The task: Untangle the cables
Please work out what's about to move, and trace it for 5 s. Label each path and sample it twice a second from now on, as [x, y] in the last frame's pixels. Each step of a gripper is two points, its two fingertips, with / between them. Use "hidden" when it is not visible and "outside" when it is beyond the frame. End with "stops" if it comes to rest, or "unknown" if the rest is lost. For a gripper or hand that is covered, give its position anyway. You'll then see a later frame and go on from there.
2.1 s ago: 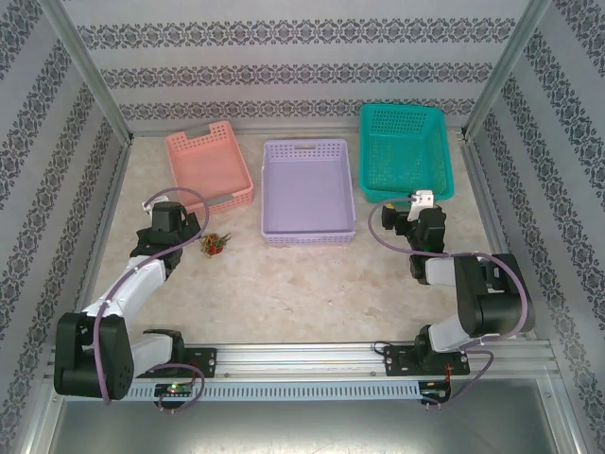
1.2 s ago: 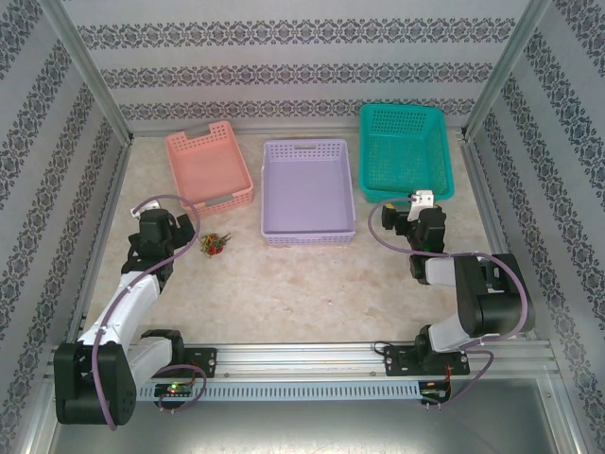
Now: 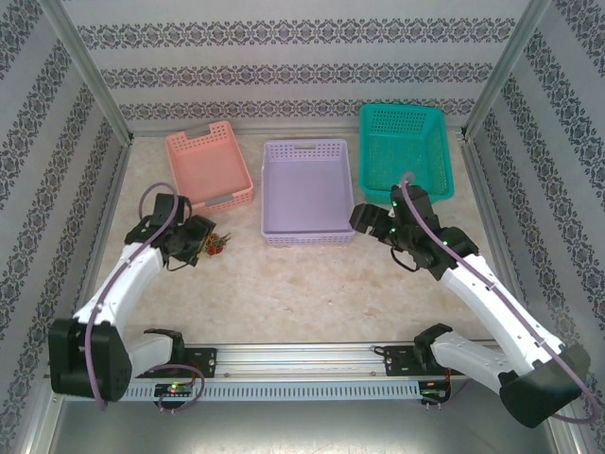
purple basket: [307, 192] [307, 192] [306, 187] [301, 165] stops
red cable: [215, 245] [215, 245] [220, 247] [245, 253] [284, 253] [309, 247] [328, 254] [317, 260] [322, 267] [317, 254] [326, 248]
red cable: [215, 247] [215, 247] [220, 248] [244, 251] [283, 250] [309, 246] [328, 253] [316, 259] [321, 267] [311, 254] [318, 248]
green cable: [213, 243] [213, 243] [218, 245] [245, 248] [286, 248] [311, 242] [329, 251] [318, 258] [320, 266] [308, 254] [302, 251]
yellow cable: [213, 242] [214, 243] [219, 244] [246, 248] [286, 248] [312, 243] [331, 249] [319, 256] [320, 263] [310, 253] [316, 250]
robot's left gripper: [201, 251]/[211, 231] [206, 251]/[217, 238] [213, 247]/[213, 247] [236, 256]/[236, 256] [279, 256]/[279, 256] [296, 247]/[296, 247] [265, 258]/[276, 253] [298, 249]/[312, 242] [311, 262]/[314, 261] [289, 252]/[290, 252] [271, 251]/[271, 251]
robot's right gripper: [357, 216]/[384, 227] [329, 235]/[356, 241] [322, 248]/[335, 254] [310, 210]/[321, 216] [311, 241]/[323, 252] [318, 251]/[318, 251] [339, 264]/[340, 264] [326, 265]/[326, 265] [325, 265]/[326, 265] [338, 259]/[338, 259] [353, 252]/[354, 253]

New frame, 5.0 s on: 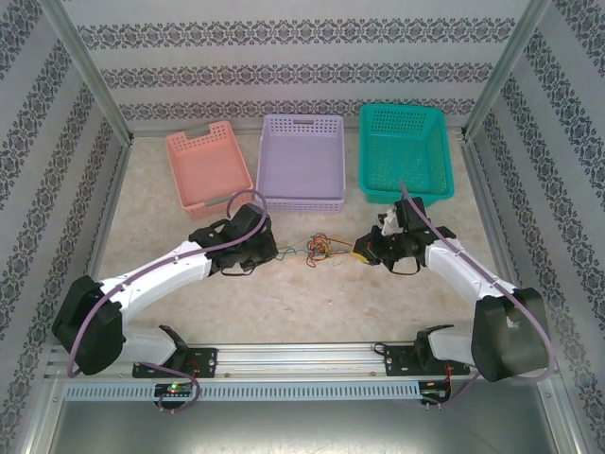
red cable: [326, 248] [326, 249] [328, 251] [324, 253] [318, 261] [323, 263] [323, 243] [317, 243] [310, 249] [304, 254] [304, 254]
red cable: [318, 248] [316, 251] [314, 252] [312, 253] [309, 264] [314, 263] [301, 246] [290, 247] [281, 254] [273, 260] [274, 261]
green cable: [302, 251] [299, 252] [295, 252] [290, 254] [295, 265] [299, 265] [285, 250] [274, 251] [263, 258] [255, 264] [255, 265]
yellow cable: [316, 250] [312, 252] [308, 253] [305, 254] [306, 262] [310, 264] [296, 244] [285, 244] [276, 250] [268, 255] [268, 257]
robot's left gripper: [271, 251]/[271, 251] [257, 245]/[257, 245] [254, 249]/[254, 249] [248, 255]/[248, 255] [263, 259]/[263, 259] [269, 259]/[269, 259] [256, 252]/[256, 252] [232, 250]/[232, 250] [225, 252]/[225, 251] [244, 236]/[264, 226] [265, 253]/[283, 249]
robot's right gripper: [353, 253]/[353, 253] [361, 246]/[361, 246] [361, 251]/[361, 251] [352, 259]/[353, 259] [350, 237]/[365, 243] [321, 249]/[327, 254] [350, 232]/[351, 232] [373, 234]/[373, 235] [390, 236]/[390, 236] [352, 246]/[352, 247] [349, 245]/[350, 245]

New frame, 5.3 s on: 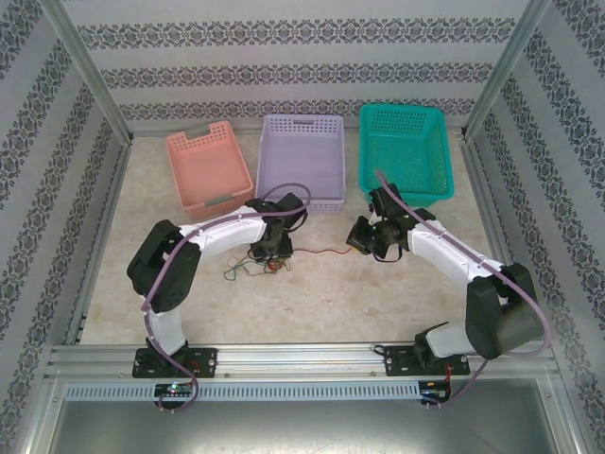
red cable: [304, 254] [313, 251] [322, 247] [329, 250] [337, 255] [355, 228] [386, 160] [407, 117] [397, 148] [389, 160] [395, 163]
red cable: [274, 262] [266, 256] [258, 250] [247, 251] [247, 256] [262, 254] stops
green cable: [255, 265] [251, 263] [247, 260] [240, 264] [244, 269] [259, 267] stops
yellow cable: [268, 258] [263, 253] [257, 249] [247, 250] [246, 253] [259, 250] stops
robot's left gripper: [267, 257]/[280, 256] [255, 247]/[256, 247] [248, 246]/[249, 246] [226, 250]/[226, 249] [242, 248]/[249, 246] [254, 225]/[274, 220] [284, 202]/[303, 200] [284, 202]/[302, 201] [277, 205]/[296, 203] [271, 210]/[290, 208] [233, 246]/[252, 236]
robot's right gripper: [349, 244]/[350, 245] [385, 238]/[385, 239] [379, 241]/[380, 242] [413, 239]/[413, 239] [386, 241]/[387, 241] [390, 203]/[390, 204] [423, 130]/[423, 130] [440, 79]/[440, 80] [429, 114]/[430, 114] [405, 130]/[417, 143] [402, 134]/[415, 146]

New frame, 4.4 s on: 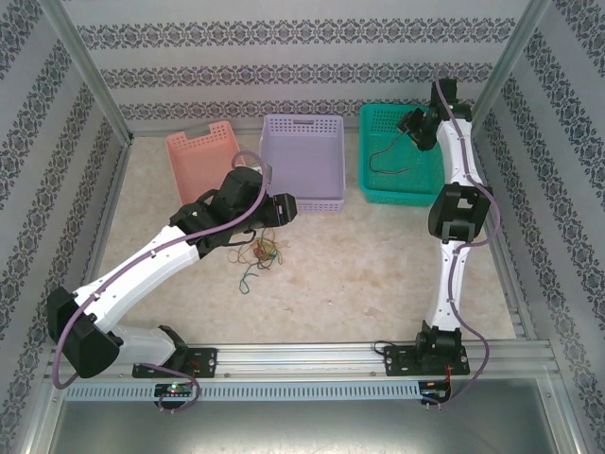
red cable: [262, 254] [262, 254] [262, 254] [266, 252] [266, 252] [266, 251] [267, 250] [275, 249] [281, 246] [279, 244] [282, 239]
green cable: [259, 267] [259, 267] [259, 267] [263, 264] [263, 264] [263, 264] [264, 264] [272, 265] [276, 264] [271, 262] [270, 256]
yellow cable: [259, 249] [259, 249] [261, 246] [264, 243] [261, 245] [261, 245] [262, 246] [266, 248] [271, 250] [271, 251] [277, 250]
robot's left gripper: [273, 208]/[293, 206] [240, 236]/[259, 227] [245, 259]/[258, 252] [251, 251]/[261, 246] [233, 247]/[240, 243] [232, 258]/[239, 252] [232, 260]/[240, 254] [238, 259]/[245, 253] [260, 248]/[264, 241] [270, 247]/[276, 233] [265, 241]/[265, 241]
robot's right gripper: [404, 128]/[415, 140] [418, 118]/[431, 131] [328, 246]/[340, 251] [293, 248]/[302, 252] [272, 246]/[277, 247] [267, 253]/[274, 253] [265, 252]/[272, 251] [270, 251]/[270, 251] [284, 250]/[285, 250] [283, 248]/[283, 248] [287, 243]/[287, 243]

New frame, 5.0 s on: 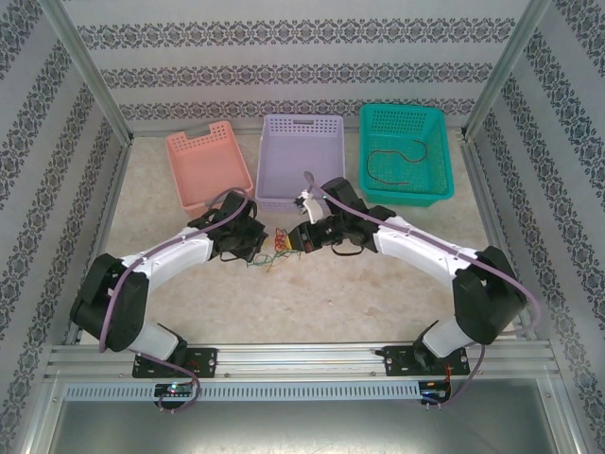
red cable: [282, 239] [293, 233] [305, 227] [310, 222] [293, 224] [276, 226] [269, 232] [276, 235] [284, 233] [288, 230] [296, 228]
green cable: [270, 256] [283, 247] [297, 237] [301, 230] [284, 233] [268, 235] [259, 239] [263, 241] [269, 239] stops
yellow cable: [277, 250] [292, 245] [307, 240] [313, 236] [298, 237] [283, 239] [271, 243] [276, 248] [283, 249] stops
robot's left gripper: [264, 241]/[264, 240] [264, 234]/[269, 225] [298, 241]/[309, 230] [300, 244]/[316, 235] [298, 231]/[316, 226] [294, 226]/[296, 226] [241, 250]/[243, 249] [265, 246]/[267, 245] [270, 246]/[271, 245] [271, 241]/[273, 241] [251, 254]/[261, 254]
robot's right gripper: [287, 243]/[288, 243] [312, 233]/[312, 233] [316, 229]/[316, 230] [314, 216]/[314, 216] [313, 212]/[313, 212] [327, 214]/[327, 214] [358, 208]/[358, 208] [287, 221]/[296, 238] [286, 228]/[290, 239] [302, 226]/[303, 226] [314, 230]/[314, 230]

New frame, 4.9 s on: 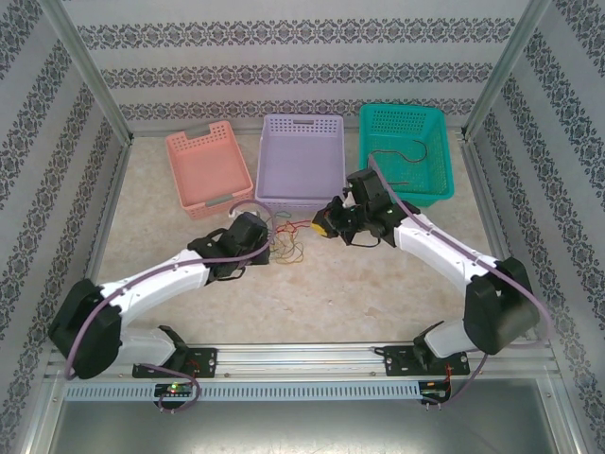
red cable: [292, 227] [313, 233] [337, 237] [365, 236] [354, 212] [329, 201] [319, 204] [309, 207] [301, 207] [304, 195] [318, 206]
green cable: [273, 236] [273, 242] [267, 247] [254, 253] [247, 254] stops
yellow cable: [285, 247] [285, 253] [279, 257] [262, 258] stops
robot's left gripper: [256, 247]/[264, 247] [252, 257]/[252, 257] [231, 256]/[232, 256] [224, 258]/[241, 254] [262, 224]/[278, 217] [295, 229]/[301, 205] [308, 223]/[309, 209] [291, 201]/[291, 200] [279, 185]/[280, 185] [299, 173]/[299, 173] [323, 179]/[323, 179]
robot's right gripper: [312, 225]/[313, 226] [325, 239]/[325, 239] [362, 233]/[363, 233] [380, 231]/[380, 231] [372, 208]/[372, 208] [347, 199]/[347, 199] [335, 206]/[335, 206] [337, 221]/[337, 221] [312, 239]/[312, 239] [319, 224]/[331, 222] [339, 183]/[354, 184]

